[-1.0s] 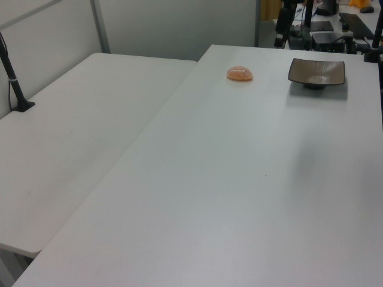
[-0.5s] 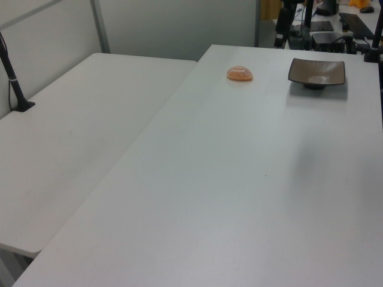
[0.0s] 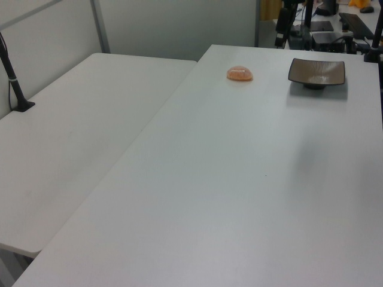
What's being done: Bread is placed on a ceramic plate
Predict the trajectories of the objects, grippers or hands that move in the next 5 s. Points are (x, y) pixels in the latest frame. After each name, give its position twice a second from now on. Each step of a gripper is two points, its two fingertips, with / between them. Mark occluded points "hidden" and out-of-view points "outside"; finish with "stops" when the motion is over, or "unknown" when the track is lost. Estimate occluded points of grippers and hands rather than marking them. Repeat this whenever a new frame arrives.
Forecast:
orange bread roll: (240, 74) (240, 74) (240, 74) (240, 74) (240, 74) (240, 74) (240, 74) (239, 74) (238, 65) (242, 46) (261, 39)
black robot gripper: (278, 45)/(282, 47) (265, 39)/(272, 35) (253, 33)/(263, 26) (242, 38)/(252, 31) (237, 53)/(246, 45) (236, 71)/(244, 61) (237, 78)/(244, 70) (239, 78)/(242, 72) (238, 69)/(241, 64) (243, 50)/(245, 45) (261, 42)/(263, 38)

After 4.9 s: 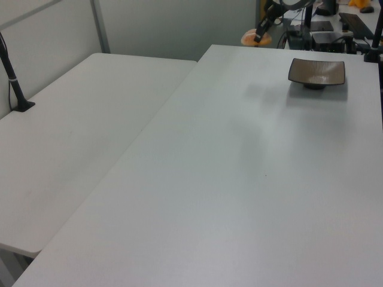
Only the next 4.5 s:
orange bread roll: (256, 38) (283, 44) (311, 51) (317, 63) (320, 73) stops
black robot gripper: (257, 41)/(259, 37) (284, 46)/(284, 42) (312, 53)/(312, 48) (318, 65)/(318, 60) (322, 76)/(321, 70) (321, 79)/(321, 69) (320, 62)/(321, 53) (313, 27)/(315, 25) (301, 23)/(304, 23) (285, 41)/(288, 41)

